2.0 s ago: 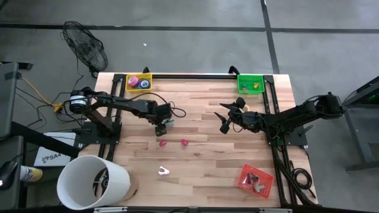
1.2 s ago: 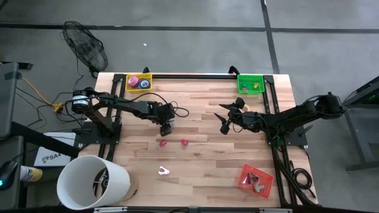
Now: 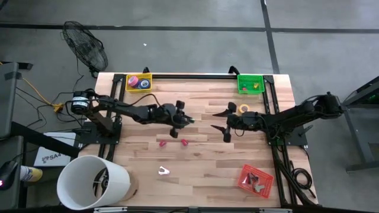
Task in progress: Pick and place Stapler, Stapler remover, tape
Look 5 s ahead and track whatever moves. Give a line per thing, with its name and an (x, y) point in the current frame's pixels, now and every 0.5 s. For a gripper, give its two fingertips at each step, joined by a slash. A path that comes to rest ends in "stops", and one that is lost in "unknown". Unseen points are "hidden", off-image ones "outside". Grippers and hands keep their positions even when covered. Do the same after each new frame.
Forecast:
small teal and silver stapler: (189, 120) (190, 120) (191, 120) (191, 120) (198, 123) (210, 129) (229, 146) (242, 161) hidden hidden hidden
robot's right gripper: (211, 125)/(212, 116) (197, 127)/(199, 117) (193, 125)/(195, 116) (193, 124)/(194, 120) (193, 123)/(194, 121) (201, 125)/(202, 122) (228, 147)/(228, 145) (247, 168)/(248, 166) (250, 176)/(250, 173) (248, 179)/(251, 172) (250, 176)/(253, 170)

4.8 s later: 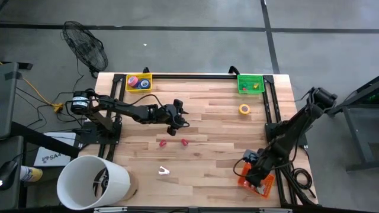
robot's right gripper: (249, 177)/(252, 171) (251, 176)/(253, 169) (250, 174)/(253, 168) (250, 173)/(256, 166) (246, 154)/(252, 146) (244, 125)/(252, 118) (241, 116)/(248, 109) (237, 115)/(244, 109) (237, 115)/(241, 111) (235, 114)/(236, 113) (211, 119)/(211, 118)

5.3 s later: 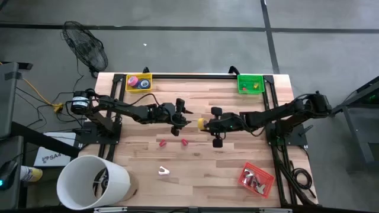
yellow tape roll: (201, 124) (200, 127) (199, 128) (198, 126) (198, 122) (189, 107) (170, 87) (154, 74) hidden (144, 73) (142, 74)
robot's left gripper: (193, 113)/(191, 121) (199, 115)/(197, 124) (201, 117)/(199, 126) (201, 120)/(200, 125) (200, 120)/(200, 121) (193, 103)/(193, 104) (165, 81)/(166, 82) (151, 73)/(152, 74) (146, 72)/(147, 72) (143, 71)/(143, 72) (137, 73)/(138, 74)
robot's right gripper: (201, 129)/(201, 128) (199, 133)/(199, 132) (198, 133)/(198, 132) (197, 134)/(197, 133) (197, 134)/(197, 129) (203, 120)/(206, 113) stops

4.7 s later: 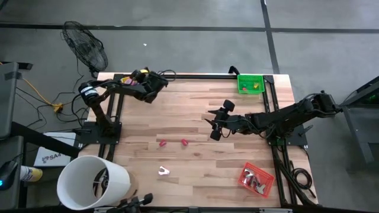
robot's left gripper: (140, 72)/(141, 72) (136, 73)/(137, 74) (133, 73)/(135, 74) (134, 73)/(136, 75) (137, 75)/(140, 77) (140, 77)/(143, 79) (140, 76)/(143, 78) (141, 77)/(143, 79) (140, 77)/(143, 79) (139, 78)/(142, 81) (140, 81)/(140, 81)

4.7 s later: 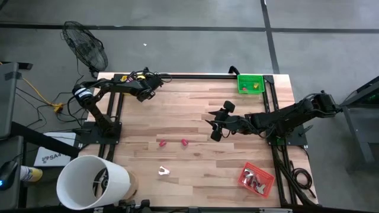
robot's left gripper: (140, 80)/(141, 81) (139, 80)/(140, 80) (147, 92)/(147, 93) (159, 120)/(159, 121) (167, 132)/(167, 133) (164, 141)/(164, 147) (160, 136)/(162, 145) (159, 136)/(163, 145) (161, 139)/(164, 147) (162, 141)/(164, 147) (164, 144)/(164, 146)
robot's right gripper: (206, 120)/(209, 113) (206, 120)/(209, 113) (206, 121)/(208, 114) (206, 122)/(209, 115) (207, 126)/(210, 119) stops

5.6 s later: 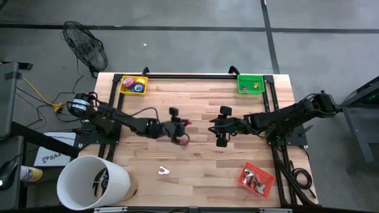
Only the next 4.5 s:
small pink stapler: (188, 122) (195, 113) (195, 114) stops
robot's left gripper: (188, 120)/(188, 122) (195, 110)/(195, 112) (195, 111)/(195, 113) stops
robot's right gripper: (208, 129)/(209, 122) (204, 126)/(204, 119) (196, 121)/(196, 114) (195, 118)/(196, 112) (195, 117)/(196, 113) (195, 116)/(195, 114) (195, 116)/(195, 114) (195, 116)/(196, 115) (195, 117)/(195, 116) (193, 122)/(194, 117)

